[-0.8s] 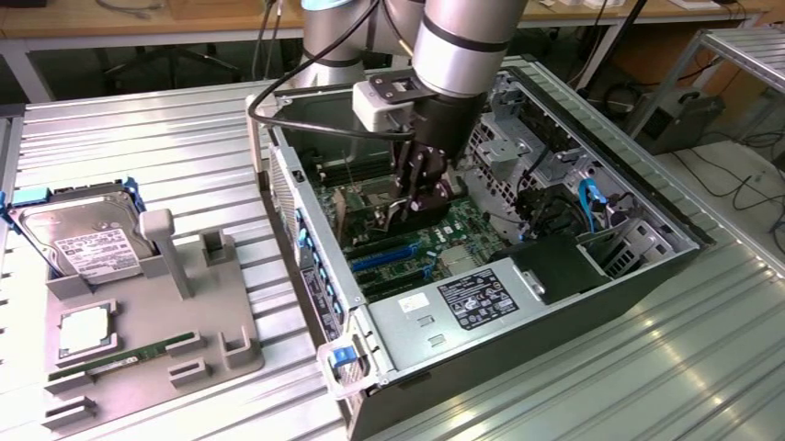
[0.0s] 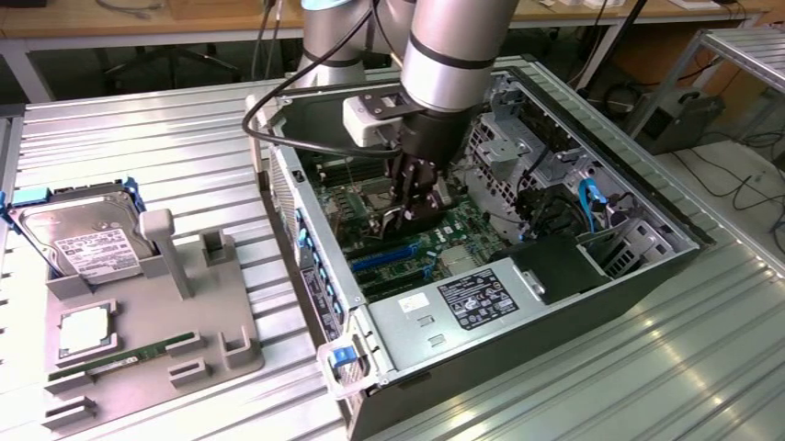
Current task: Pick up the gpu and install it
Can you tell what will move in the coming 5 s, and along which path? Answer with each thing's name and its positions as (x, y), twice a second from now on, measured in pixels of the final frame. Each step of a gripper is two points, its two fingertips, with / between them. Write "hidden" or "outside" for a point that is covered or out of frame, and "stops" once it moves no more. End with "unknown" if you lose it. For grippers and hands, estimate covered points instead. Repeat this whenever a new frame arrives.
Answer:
gripper: (399, 215)/(405, 224) (396, 219)/(402, 229) (395, 223)/(401, 233) (396, 227)/(402, 236) stops

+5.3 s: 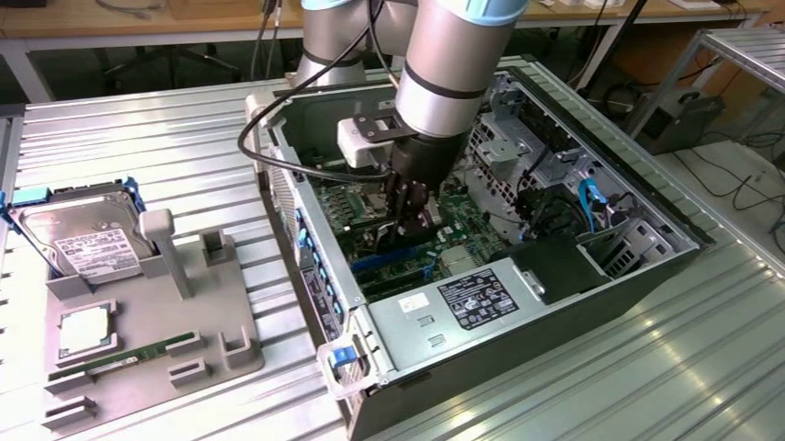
gripper: (391, 229)/(397, 239) (390, 233)/(396, 243) (389, 235)/(395, 245) (388, 238)/(393, 248) (388, 238)/(393, 249) (389, 226)/(397, 240) (391, 219)/(397, 230) (387, 225)/(387, 225) (384, 229)/(384, 229) stops

